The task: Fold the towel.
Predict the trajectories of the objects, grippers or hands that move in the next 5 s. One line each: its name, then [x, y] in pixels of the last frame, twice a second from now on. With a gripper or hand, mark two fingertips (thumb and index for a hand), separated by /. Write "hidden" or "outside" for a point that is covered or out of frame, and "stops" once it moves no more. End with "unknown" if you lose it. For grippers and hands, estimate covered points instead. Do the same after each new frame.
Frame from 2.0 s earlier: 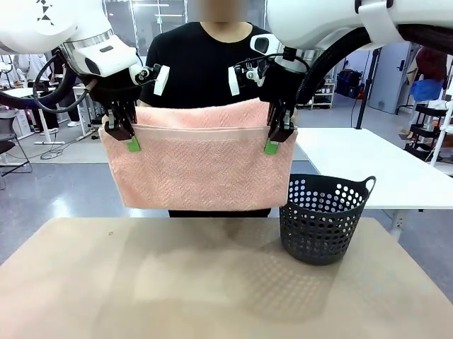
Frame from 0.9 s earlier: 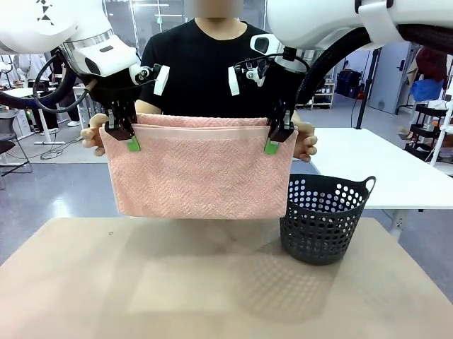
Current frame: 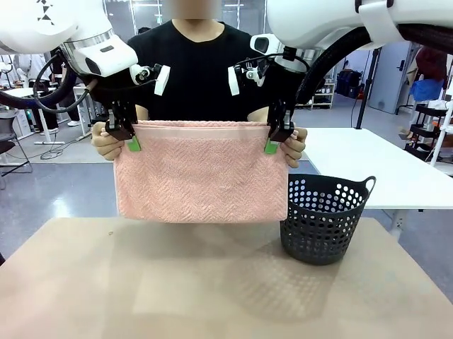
pink towel: [201, 171] [201, 171] [201, 171] [201, 171] [202, 169] [201, 164] [200, 167] [197, 165] [185, 189] [183, 235] [181, 255]
hand on the left: [108, 125]/[120, 136] [108, 126]/[120, 136] [106, 125]/[120, 135] [98, 124]/[119, 134] [98, 122]/[119, 133] [97, 117]/[118, 129] [93, 119]/[119, 133] [82, 119]/[112, 136] [108, 159]/[110, 174] [123, 224]/[105, 237] [129, 236]/[109, 246]
hand on the right: [293, 131]/[283, 139] [293, 132]/[283, 139] [293, 132]/[283, 139] [294, 132]/[284, 139] [295, 131]/[286, 139] [295, 127]/[287, 136] [292, 127]/[282, 136] [297, 127]/[280, 133] [257, 148]/[252, 159] [245, 215]/[256, 232] [242, 237]/[258, 252]
robot's left gripper: [137, 149]/[138, 148] [137, 149]/[138, 148] [137, 149]/[137, 148] [137, 149]/[137, 148] [133, 153]/[141, 132] [133, 144]/[141, 122] [114, 110]/[112, 90] [27, 80]/outside [3, 81]/outside stops
robot's right gripper: [268, 151]/[269, 152] [269, 151]/[269, 152] [269, 151]/[269, 152] [269, 151]/[269, 152] [268, 141]/[271, 155] [270, 131]/[273, 148] [287, 89]/[286, 106] [382, 72]/[359, 80] [408, 71]/[376, 79] stops

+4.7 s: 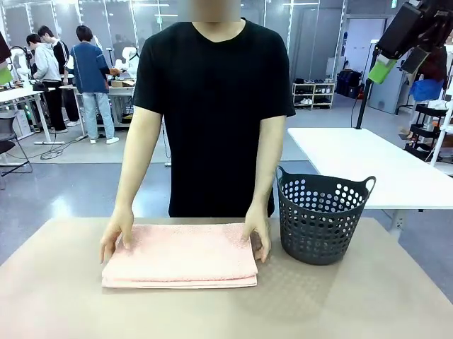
pink towel: [182, 256] [181, 254] [192, 252] [217, 253] [213, 267] [209, 280] [207, 290] stops
black perforated basket: [322, 217] [322, 217] [322, 217] [322, 217] [322, 217] [322, 217] [322, 217] [322, 217] [315, 210] [332, 169] [348, 139]
hand on the left: [127, 246]/[102, 261] [130, 230]/[114, 235] [164, 219]/[160, 221] [222, 217]/[230, 224] [198, 215]/[202, 221] [175, 213]/[173, 219] [157, 213]/[152, 218] [165, 217]/[158, 223] [175, 220]/[168, 227] [216, 213]/[215, 221] [261, 205]/[262, 213]
hand on the right: [244, 239]/[263, 260] [241, 236]/[254, 247] [241, 233]/[249, 238] [244, 232]/[250, 240] [242, 242]/[249, 251] [240, 251]/[248, 261] [248, 246]/[254, 258] [296, 186]/[289, 198] [303, 171]/[304, 174] [306, 152]/[313, 150] [323, 126]/[324, 130]
robot's left gripper: [2, 81]/outside [2, 81]/outside [2, 81]/outside [2, 81]/outside [2, 81]/outside [2, 81]/outside [2, 81]/outside [2, 81]/outside [3, 81]/outside [42, 135]/[10, 123] [82, 197]/[50, 191]

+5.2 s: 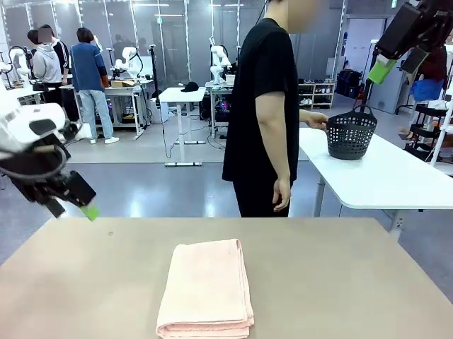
pink towel: [207, 290] [207, 290] [207, 290] [207, 290] [207, 290] [207, 290] [207, 290] [207, 290] [207, 290] [207, 290] [195, 288]
black perforated basket: [350, 135] [358, 136] stops
hand on the left: [275, 202]/[275, 210] [280, 201]/[278, 208] [285, 199]/[281, 206] [283, 200]/[281, 207] [286, 199]/[285, 206] [278, 203]/[276, 211] [274, 205]/[271, 212] [279, 189]/[277, 194] [282, 186]/[279, 191] [284, 189]/[281, 196] [285, 191]/[283, 198]
hand on the right: [328, 119]/[328, 128] [338, 119]/[337, 131] [338, 117]/[337, 133] outside outside outside outside outside outside outside outside
robot's left gripper: [93, 216]/[62, 212] [118, 243]/[90, 246] [143, 258]/[120, 266] [158, 272]/[139, 283] [172, 277]/[154, 289] [182, 274]/[165, 288] [189, 278]/[178, 289] [189, 282]/[184, 288] [188, 284]/[186, 286] [188, 284]/[185, 287] [183, 277]/[180, 279]

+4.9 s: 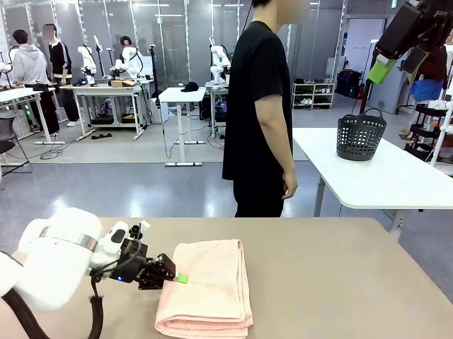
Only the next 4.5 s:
pink towel: [205, 290] [153, 281] [76, 283] [55, 284] [42, 285] stops
robot's left gripper: [186, 281]/[184, 284] [138, 263]/[136, 266] [64, 268]/[62, 270] [20, 271]/[18, 273] [19, 267]/[4, 278] [13, 258]/outside [13, 253]/outside stops

